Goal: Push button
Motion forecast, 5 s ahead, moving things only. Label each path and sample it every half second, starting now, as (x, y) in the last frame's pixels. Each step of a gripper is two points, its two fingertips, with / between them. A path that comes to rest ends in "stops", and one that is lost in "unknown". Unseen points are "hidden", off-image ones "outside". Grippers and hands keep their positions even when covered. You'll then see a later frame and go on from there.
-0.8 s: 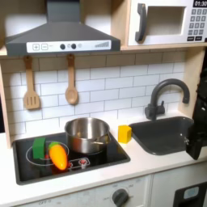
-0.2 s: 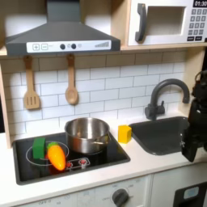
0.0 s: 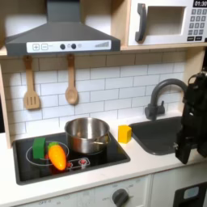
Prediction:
gripper: (184, 159)/(201, 153) (169, 158)/(177, 155) (147, 151)/(148, 151) (131, 124)/(131, 124) (121, 106)/(121, 106) (107, 90)/(107, 90) (95, 76)/(95, 76) (88, 65)/(88, 65) (80, 58)/(80, 58) (80, 50)/(80, 50) (77, 46)/(77, 46)

